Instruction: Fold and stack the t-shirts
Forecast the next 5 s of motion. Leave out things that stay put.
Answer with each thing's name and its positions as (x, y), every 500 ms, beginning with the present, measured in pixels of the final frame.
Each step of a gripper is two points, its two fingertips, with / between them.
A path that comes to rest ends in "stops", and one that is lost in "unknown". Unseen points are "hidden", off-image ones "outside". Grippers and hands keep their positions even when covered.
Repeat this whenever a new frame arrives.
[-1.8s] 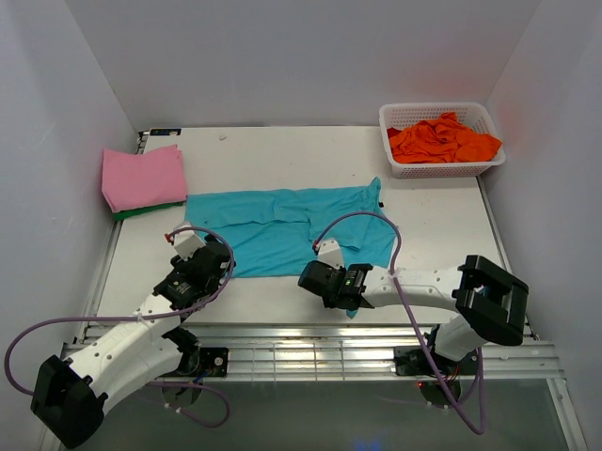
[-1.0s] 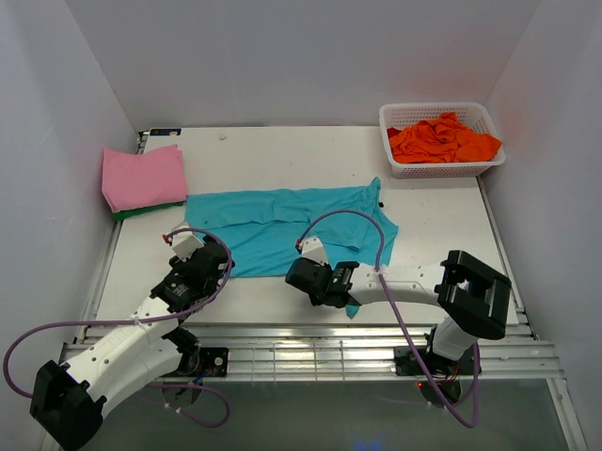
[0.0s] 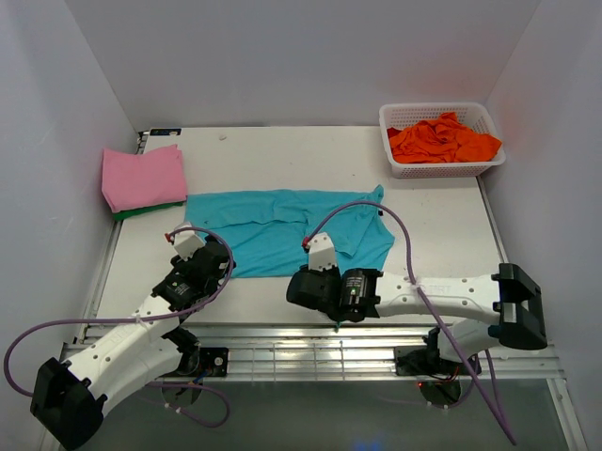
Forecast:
robot's left gripper: (203, 267)/(224, 254) (204, 267)/(225, 254) (204, 266)/(225, 254) (204, 266)/(225, 253) (203, 267)/(224, 254) (198, 275)/(219, 261) (190, 287)/(215, 269) (192, 283)/(216, 264) (195, 279)/(219, 260) stops
robot's right gripper: (313, 289)/(324, 286) (364, 255)/(364, 255) (372, 258)/(372, 258) (381, 257)/(381, 257) (394, 241)/(394, 241) (388, 231)/(394, 230) (362, 268)/(369, 267) (372, 293)/(379, 292) (370, 298)/(377, 298) (377, 303)/(386, 303) (375, 305)/(386, 305)

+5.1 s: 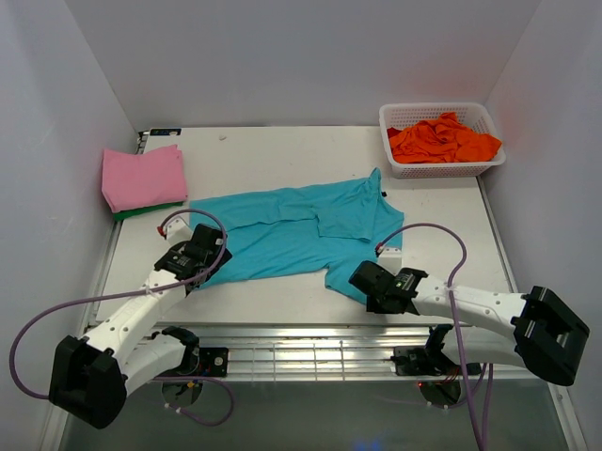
robot's left gripper: (196, 275)/(219, 256) (193, 276)/(217, 256) (189, 288)/(211, 270) (191, 288)/(211, 272) (194, 285)/(210, 272) (191, 288)/(205, 275) (192, 295)/(207, 282) (196, 289)/(205, 281) (199, 286)/(202, 284) (198, 279)/(198, 279) (192, 273)/(192, 273)
robot's right gripper: (374, 304)/(385, 305) (381, 302)/(381, 302) (378, 284)/(378, 284) (383, 283)/(383, 283) (385, 284)/(385, 284) (385, 285)/(385, 285) (387, 284)/(387, 284) (388, 284)/(388, 284) (389, 284)/(389, 284) (389, 284)/(389, 284) (387, 262)/(387, 262)

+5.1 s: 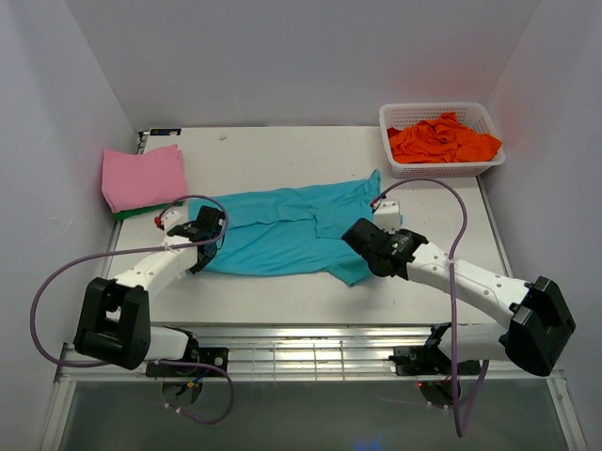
teal t-shirt: (301, 230) (298, 221) (297, 218) (297, 215) stops
robot's left gripper: (193, 264)/(193, 264) (201, 223)/(201, 223) (198, 219)/(198, 219) (196, 215)/(196, 215) (195, 217)/(195, 217) (179, 179)/(195, 167) (252, 219)/(270, 214) (260, 221)/(278, 216) (259, 220)/(277, 216) (257, 224)/(275, 220) (254, 229)/(272, 225)
robot's right gripper: (389, 256)/(389, 256) (384, 210)/(384, 210) (375, 193)/(375, 193) (376, 181)/(376, 181) (373, 181)/(376, 180) (368, 166)/(378, 164) (351, 217)/(358, 215) (342, 218)/(349, 217) (345, 217)/(345, 217) (336, 187)/(336, 187) (327, 187)/(332, 186)

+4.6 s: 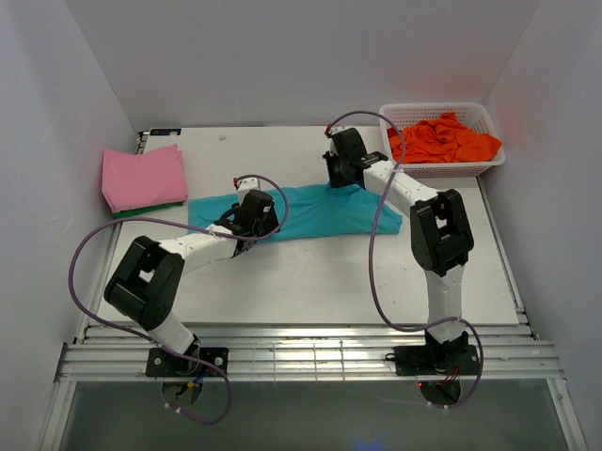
teal t-shirt: (297, 212) (297, 213) (297, 213) (297, 213) (297, 213) (291, 208) (292, 214) (294, 223) (295, 239) (295, 244) (295, 244)
robot's left gripper: (256, 226)/(274, 222) (250, 229)/(268, 225) (221, 230)/(236, 225) (218, 231)/(218, 231) (218, 233)/(218, 233) (221, 239)/(221, 239) (244, 262)/(244, 262) (272, 288)/(272, 288) (292, 309)/(292, 309) (317, 208)/(317, 208) (321, 182)/(321, 182)
robot's right gripper: (332, 183)/(333, 182) (331, 190)/(336, 188) (360, 202)/(360, 202) (365, 227)/(365, 227) (364, 228)/(364, 228) (363, 217)/(363, 217) (358, 196)/(358, 196) (356, 184)/(356, 184) (351, 169)/(351, 169) (376, 135)/(378, 135) (385, 202)/(385, 202)

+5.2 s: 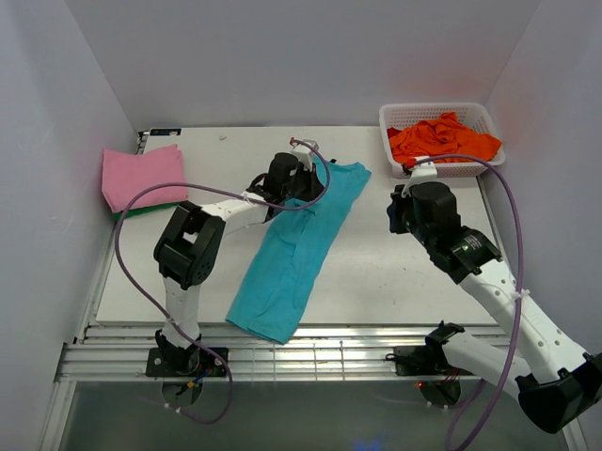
teal t-shirt: (295, 244) (295, 244) (295, 237) (292, 227) (290, 218) stops
robot's left gripper: (324, 189)/(324, 189) (331, 202)/(331, 202) (333, 184)/(333, 184) (302, 169)/(302, 169) (297, 168)/(303, 168) (255, 156)/(280, 154) (236, 268)/(257, 262) (245, 289)/(265, 283) (252, 289)/(270, 283) (252, 294)/(272, 288) (252, 296)/(271, 290)
robot's right gripper: (389, 208)/(389, 208) (380, 220)/(380, 220) (368, 229)/(368, 229) (361, 230)/(361, 230) (357, 228)/(361, 226) (341, 249)/(347, 247) (327, 278)/(333, 276) (313, 285)/(319, 282) (315, 294)/(323, 291) (311, 300)/(332, 292) (303, 287)/(328, 278)

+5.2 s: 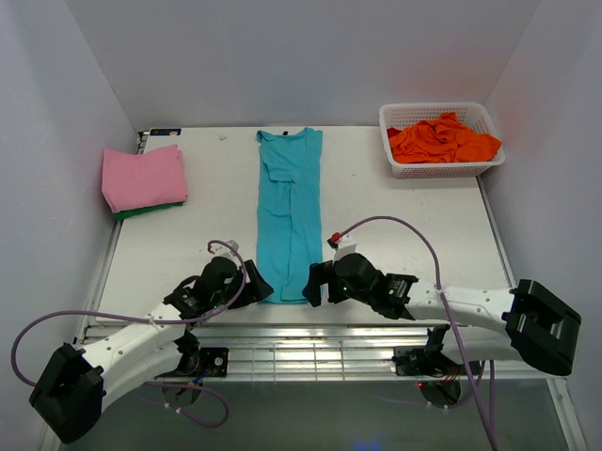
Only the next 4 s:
robot's left gripper: (253, 297)/(272, 291) (257, 300)/(276, 295) (261, 301)/(274, 297) (267, 301)/(272, 300) (264, 303)/(277, 299) (269, 301)/(269, 301) (272, 302)/(272, 302) (264, 328)/(264, 328) (253, 309)/(253, 309)
robot's right gripper: (303, 291)/(329, 282) (302, 297)/(327, 288) (307, 298)/(320, 293) (309, 299)/(318, 295) (307, 298)/(319, 294) (314, 295)/(314, 295) (315, 298)/(315, 298) (316, 316)/(316, 316) (314, 296)/(314, 296)

